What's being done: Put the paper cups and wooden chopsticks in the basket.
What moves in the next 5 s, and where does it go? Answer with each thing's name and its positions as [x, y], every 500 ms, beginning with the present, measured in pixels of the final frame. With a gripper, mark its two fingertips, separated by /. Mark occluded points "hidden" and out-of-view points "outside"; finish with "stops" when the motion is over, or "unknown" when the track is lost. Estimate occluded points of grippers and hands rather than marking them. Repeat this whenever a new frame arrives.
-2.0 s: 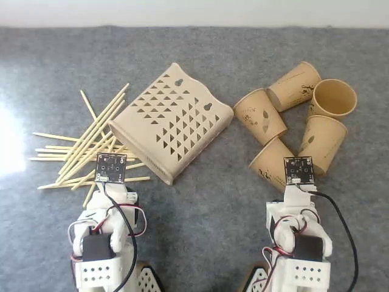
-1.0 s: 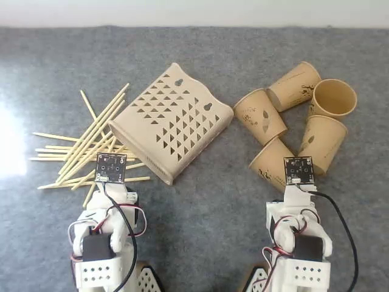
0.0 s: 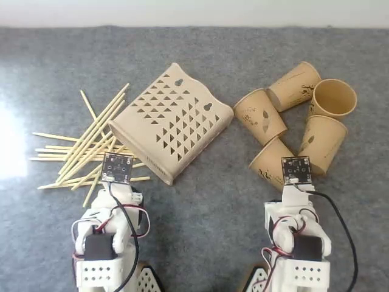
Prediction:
left gripper: [125, 198]/[133, 200] [111, 176]/[120, 176] [90, 145]/[105, 144] [83, 135]/[105, 135] [81, 131]/[108, 131] [87, 134]/[117, 136] [103, 165]/[133, 167] [109, 173]/[138, 175] [109, 169]/[137, 170] stops
right gripper: [275, 207]/[284, 207] [293, 185]/[302, 186] [305, 172]/[318, 172] [308, 165]/[333, 164] [309, 158]/[348, 157] [303, 150]/[348, 147] [268, 142]/[300, 128] [222, 124]/[246, 107] [205, 127]/[224, 109] [201, 123]/[218, 107] [215, 118]/[231, 103]

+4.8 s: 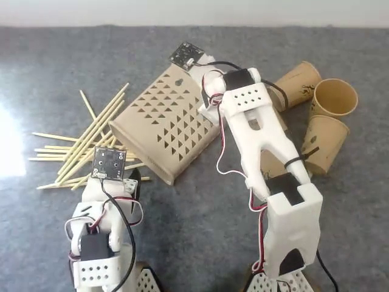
beige perforated plastic basket: [171, 122] [171, 122] [171, 123] [168, 125] [164, 127] [162, 128] stops
right gripper: [205, 122]/[222, 105] [229, 113]/[244, 100] [224, 112]/[237, 100] [215, 111]/[227, 99] [205, 111]/[217, 99] [200, 111]/[211, 100] [201, 113]/[212, 102] [202, 116]/[212, 104] [205, 116]/[215, 105] [193, 121]/[202, 109] [190, 119]/[198, 108]

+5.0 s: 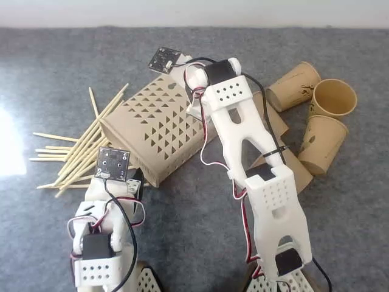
beige perforated plastic basket: [160, 126] [161, 127] [162, 129] [163, 130] [162, 130] [161, 129] [160, 129] [159, 130] [158, 131] [152, 132] [142, 133]
pile of wooden chopsticks: [88, 147] [88, 147] [88, 147] [88, 147] [88, 147] [88, 147] [88, 147] [87, 148] [86, 148] [83, 149] [80, 149]
left gripper: [111, 167]/[139, 169] [111, 167]/[139, 169] [111, 167]/[139, 169] [111, 167]/[139, 169] [105, 152]/[132, 152] [98, 137]/[125, 136] [92, 122]/[118, 120] [91, 126]/[116, 125] [89, 131]/[113, 130] [85, 134]/[107, 133] [79, 133]/[100, 133]
right gripper: [190, 119]/[198, 108] [192, 120]/[200, 108] [195, 121]/[202, 108] [198, 122]/[204, 108] [197, 122]/[203, 108] [197, 122]/[203, 109] [196, 122]/[202, 109] [203, 113]/[210, 100] [210, 103]/[219, 92] [213, 102]/[223, 91] [203, 112]/[211, 100]

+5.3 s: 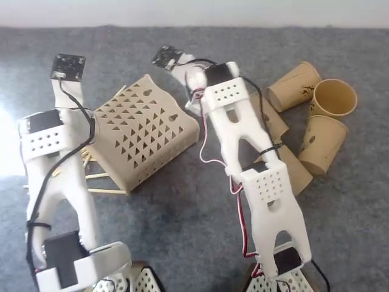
left gripper: [78, 133]/[98, 133] [77, 134]/[97, 134] [77, 134]/[98, 135] [71, 138]/[93, 138] [66, 149]/[87, 149] [66, 149]/[87, 147] [70, 154]/[90, 152] [73, 158]/[93, 156] [77, 158]/[99, 156] [80, 150]/[103, 147] [72, 143]/[93, 138]
right gripper: [189, 117]/[197, 105] [180, 125]/[186, 112] [171, 124]/[176, 110] [173, 121]/[179, 107] [186, 117]/[192, 103] [185, 117]/[192, 104] [187, 118]/[193, 104] [188, 119]/[195, 105] [193, 116]/[200, 103] [200, 110]/[208, 96] [200, 111]/[208, 97]

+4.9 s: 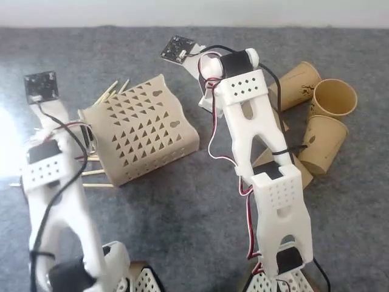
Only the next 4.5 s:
beige perforated plastic basket: [138, 130] [138, 130] [138, 130] [137, 131] [140, 132] [143, 132] [144, 132] [144, 132] [144, 132] [152, 130]
left gripper: [72, 144]/[94, 140] [69, 138]/[91, 132] [69, 139]/[91, 134] [74, 148]/[95, 142] [77, 150]/[98, 145] [79, 152]/[100, 147] [69, 149]/[91, 144] [81, 144]/[106, 138] [81, 141]/[103, 132] [89, 131]/[110, 122]
right gripper: [200, 111]/[208, 97] [200, 111]/[208, 97] [197, 119]/[204, 106] [187, 129]/[194, 117] [178, 128]/[184, 115] [169, 128]/[174, 114] [165, 127]/[168, 113] [173, 123]/[177, 109] [176, 122]/[181, 108] [177, 122]/[182, 108]

